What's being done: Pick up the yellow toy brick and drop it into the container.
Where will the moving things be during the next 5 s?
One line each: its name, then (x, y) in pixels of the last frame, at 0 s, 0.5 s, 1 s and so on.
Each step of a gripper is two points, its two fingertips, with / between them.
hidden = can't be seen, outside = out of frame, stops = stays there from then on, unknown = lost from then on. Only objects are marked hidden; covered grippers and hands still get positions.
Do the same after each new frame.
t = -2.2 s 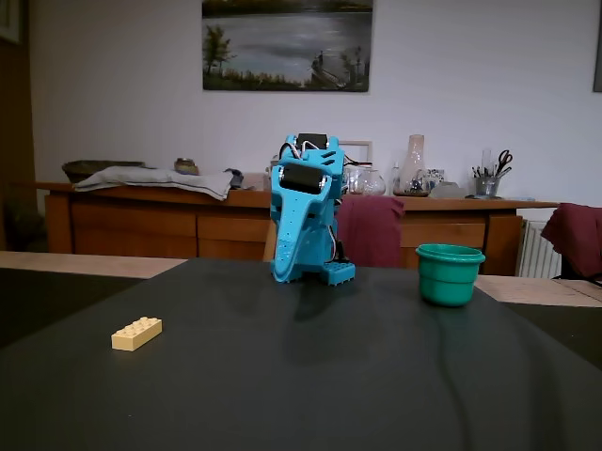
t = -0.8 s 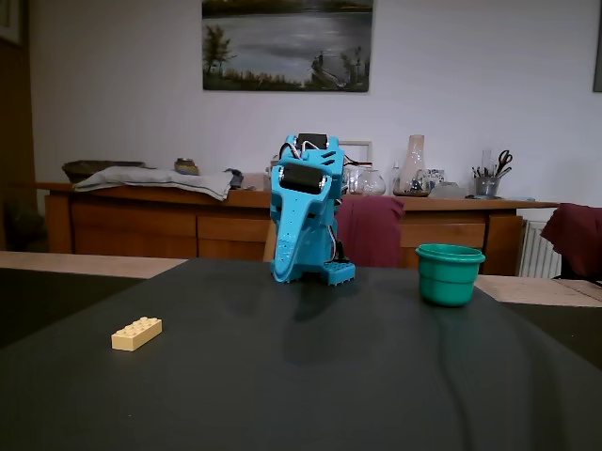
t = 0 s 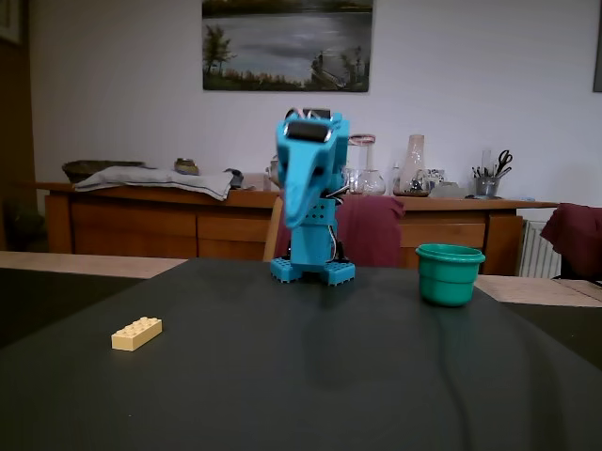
yellow toy brick: (136, 334) (136, 334) (136, 334) (136, 334) (136, 334) (136, 334) (136, 334) (136, 334) (131, 331) (129, 330) (176, 285)
gripper: (295, 215)/(295, 215) (301, 210)/(301, 210) (147, 275)/(147, 275) (112, 285)/(112, 285) (124, 295)/(124, 295) (109, 295)/(148, 307) (122, 312)/(162, 324) (121, 324)/(160, 336) (100, 342)/(139, 357) (93, 345)/(102, 348) (119, 323)/(128, 326)

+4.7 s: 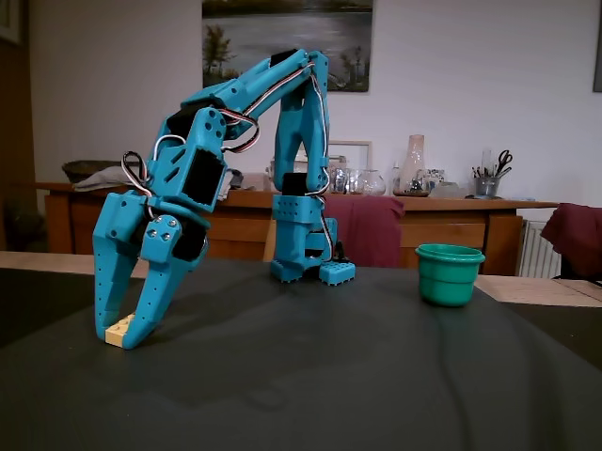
yellow toy brick: (130, 330) (207, 256) (309, 226) (412, 196) (471, 182) (467, 192) (463, 202) (459, 214) (456, 225) hidden hidden
gripper: (94, 345)/(103, 348) (174, 268)/(185, 270) (371, 186)/(383, 185) (471, 192)/(480, 191) (456, 191)/(463, 190) (442, 206)/(450, 205) (455, 215)/(463, 214) (460, 217)/(467, 216) (454, 238)/(462, 236) (455, 238)/(463, 236) (440, 40)/(440, 40)

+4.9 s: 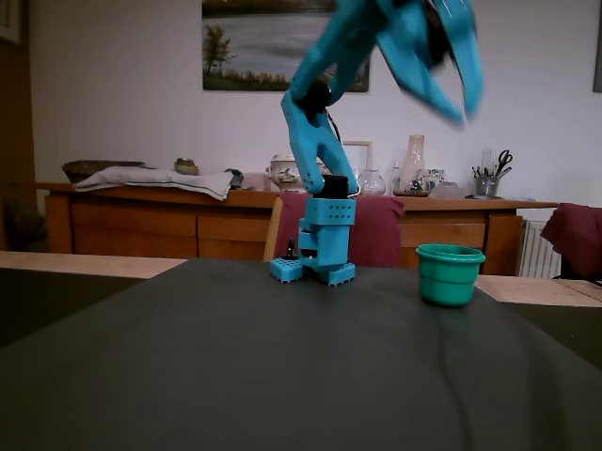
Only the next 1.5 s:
gripper: (467, 124)/(467, 124) outside (308, 101)/(308, 101) (299, 268)/(299, 268)

